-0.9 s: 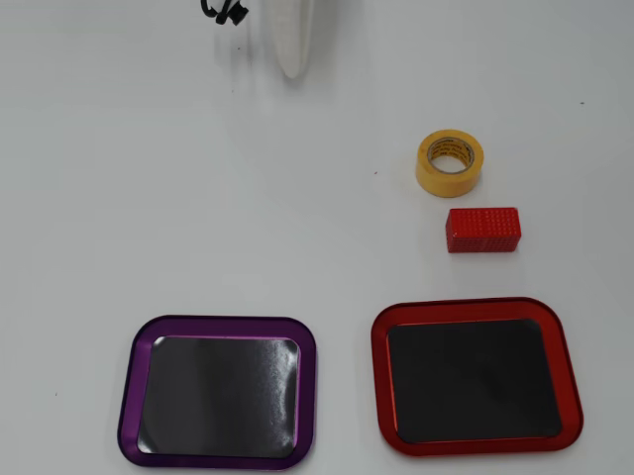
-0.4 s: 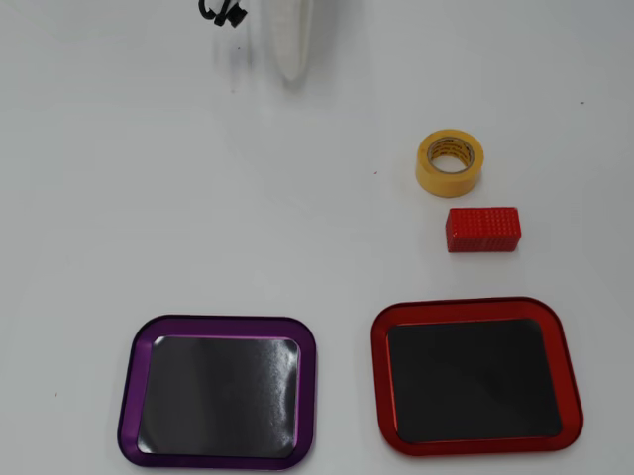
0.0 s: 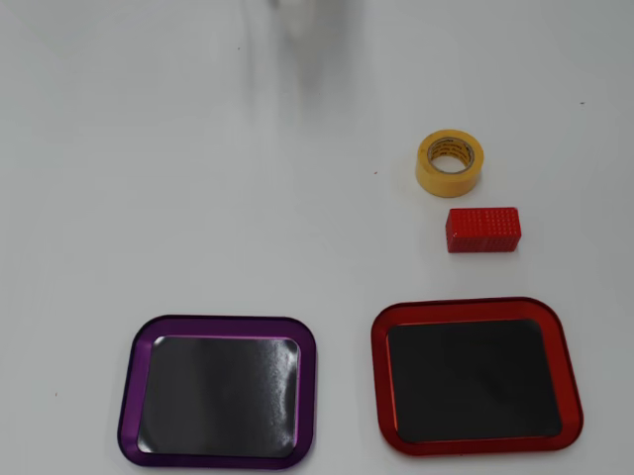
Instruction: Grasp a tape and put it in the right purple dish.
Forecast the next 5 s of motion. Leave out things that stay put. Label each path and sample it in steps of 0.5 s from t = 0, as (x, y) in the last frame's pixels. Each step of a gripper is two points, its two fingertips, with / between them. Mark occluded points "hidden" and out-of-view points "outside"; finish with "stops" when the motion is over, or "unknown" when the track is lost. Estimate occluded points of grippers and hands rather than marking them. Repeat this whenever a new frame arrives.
yellow tape roll: (450, 162) (450, 162) (450, 162) (450, 162) (450, 160) (442, 143) (393, 73) (303, 113) (248, 244) (238, 313) (237, 363)
white robot gripper: (295, 35)/(297, 30) (398, 112)/(394, 104) (409, 142)/(390, 97) (453, 133)/(420, 91) (453, 152)/(420, 113) (433, 140)/(423, 123) (386, 69)/(378, 63) (301, 103)/(292, 98) (248, 233)/(245, 222) (234, 286)/(234, 273) (228, 317)/(229, 302)

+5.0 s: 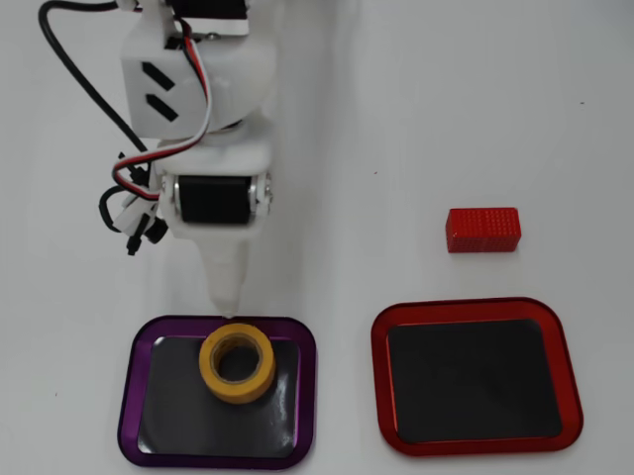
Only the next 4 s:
white robot gripper: (228, 317)/(229, 302) (207, 227)/(225, 194) (214, 92)/(239, 59) (247, 18)/(271, 0) (275, 65)/(278, 57) (291, 93)/(294, 86) (299, 77)/(301, 72) stops

